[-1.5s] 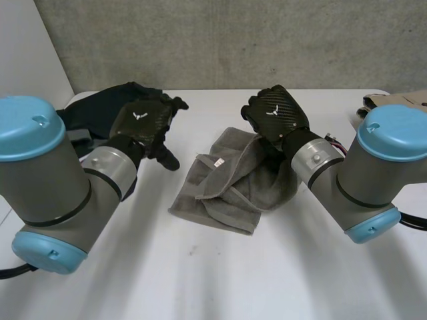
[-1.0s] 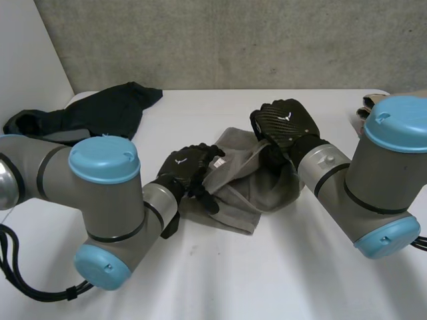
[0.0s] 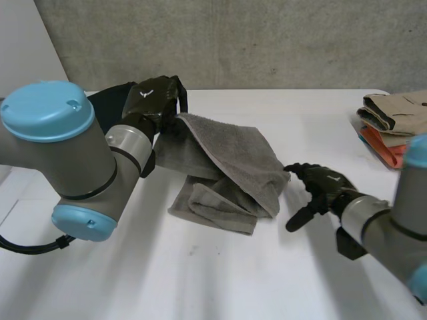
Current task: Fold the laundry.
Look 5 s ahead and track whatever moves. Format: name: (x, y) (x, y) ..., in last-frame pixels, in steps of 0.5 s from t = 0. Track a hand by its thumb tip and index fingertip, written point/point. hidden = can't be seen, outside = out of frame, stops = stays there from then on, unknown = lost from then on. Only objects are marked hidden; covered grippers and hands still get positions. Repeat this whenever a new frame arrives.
grey towel: (223, 172) (235, 157) (247, 143) (234, 23) (226, 119) (227, 162) (234, 171) (241, 180) (238, 95) (245, 112) (252, 162)
left robot hand: (175, 125)/(184, 112) (163, 109)/(169, 96) (150, 94)/(155, 81) (115, 20)/(123, 7) (132, 95)/(135, 81) (136, 130)/(138, 116) (131, 137)/(134, 124) (126, 145)/(131, 133) (111, 88)/(115, 74) (113, 102)/(115, 87) (120, 138)/(120, 123)
right robot hand: (290, 228)/(285, 169) (298, 170)/(292, 129) (307, 113)/(299, 90) (344, 19)/(335, 5) (317, 123)/(309, 79) (318, 161)/(308, 113) (337, 155)/(325, 120) (356, 148)/(342, 127) (360, 85)/(343, 68) (342, 134)/(309, 103) (338, 197)/(319, 148)

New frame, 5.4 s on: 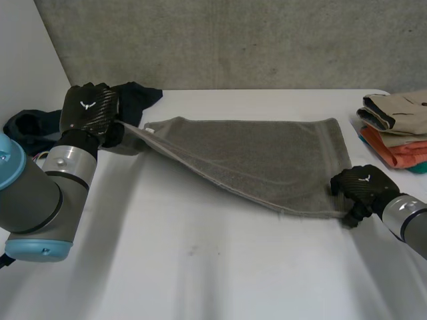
grey towel: (250, 161) (230, 142) (227, 140) (223, 138) (223, 157) (244, 213) (237, 197) (246, 198) (274, 203) (244, 207) (225, 210)
left robot hand: (118, 135)/(119, 121) (94, 110)/(97, 95) (102, 125)/(107, 110) (110, 140)/(116, 126) (115, 180)/(124, 165) (110, 208)/(127, 189) (132, 167)/(143, 115) (141, 182)/(149, 118) (140, 174)/(146, 105) (140, 168)/(137, 95) (170, 180)/(174, 111)
right robot hand: (347, 220)/(335, 195) (390, 163)/(378, 150) (370, 161)/(356, 145) (349, 158)/(334, 140) (338, 183)/(321, 165) (382, 199)/(362, 181) (340, 159)/(322, 116) (381, 213)/(363, 177) (409, 184)/(402, 166) (316, 202)/(292, 160) (273, 225)/(238, 169)

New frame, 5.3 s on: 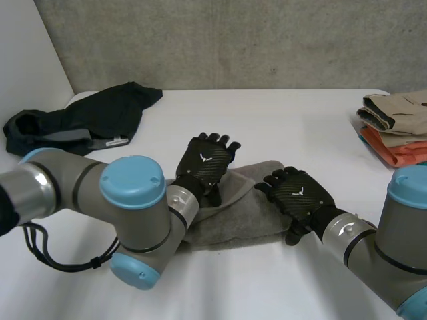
grey towel: (225, 210) (225, 210) (233, 211) (240, 212) (248, 215) (254, 217) (252, 216) (247, 214) (231, 219) (227, 222) (224, 223)
left robot hand: (216, 203)/(238, 145) (173, 185)/(183, 131) (169, 191)/(179, 140) (167, 197)/(177, 148) (178, 198)/(187, 153) (196, 197)/(206, 151) (212, 193)/(224, 138) (180, 195)/(187, 142) (173, 181)/(177, 116) (184, 219)/(189, 158) (200, 240)/(210, 182)
right robot hand: (290, 241)/(256, 187) (294, 230)/(278, 198) (305, 227)/(288, 199) (315, 226)/(296, 200) (319, 228)/(300, 201) (323, 229)/(304, 202) (324, 226)/(305, 200) (315, 216)/(297, 186) (264, 206)/(237, 143) (258, 227)/(230, 168) (259, 245)/(231, 196)

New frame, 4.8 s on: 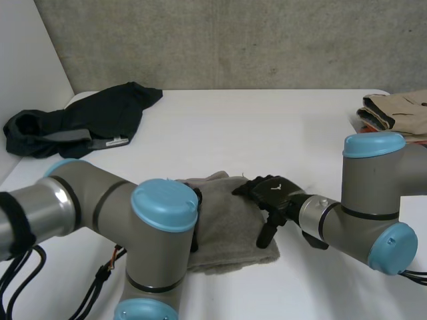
grey towel: (225, 224) (222, 222) (218, 220) (257, 195) (324, 155) (390, 115) (402, 108) stops
dark shorts: (85, 123) (85, 123) (85, 123) (85, 123) (85, 123) (85, 123) (85, 123) (85, 123) (85, 123) (126, 135) (202, 168)
left robot hand: (193, 249)/(199, 193) (210, 225)/(226, 164) (227, 201)/(253, 134) (233, 187)/(265, 118) (233, 179)/(265, 110) (232, 171)/(266, 102) (254, 109)/(292, 15) (70, 103)/(85, 65) (77, 132)/(75, 112) (129, 128)/(138, 97) (230, 139)/(256, 77)
right robot hand: (262, 245)/(234, 193) (255, 246)/(228, 201) (248, 247)/(222, 209) outside outside outside outside (322, 176)/(295, 112) (322, 213)/(292, 154) (331, 210)/(305, 150) (351, 198)/(333, 136)

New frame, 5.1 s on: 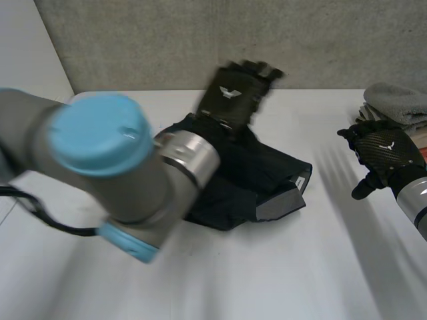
dark shorts: (217, 175) (217, 175) (217, 162) (227, 133) (236, 116) (219, 106) (228, 134) (238, 162) (244, 179) stops
left robot hand: (250, 141)/(280, 73) (122, 197)/(143, 145) (134, 158)/(145, 134) (121, 81)/(129, 64) (146, 73)/(153, 57) (143, 84)/(151, 67) (163, 105)/(173, 76) (182, 126)/(196, 85) (192, 142)/(208, 92) (185, 153)/(205, 96) (181, 160)/(204, 99)
right robot hand: (355, 195)/(339, 133) (248, 240)/(218, 165) (262, 179)/(248, 160) (354, 76)/(343, 62) (329, 64)/(321, 47) (320, 90)/(311, 72) (313, 113)/(300, 85) (306, 136)/(289, 99) (311, 159)/(291, 116) (334, 182)/(312, 138) (348, 195)/(325, 151)

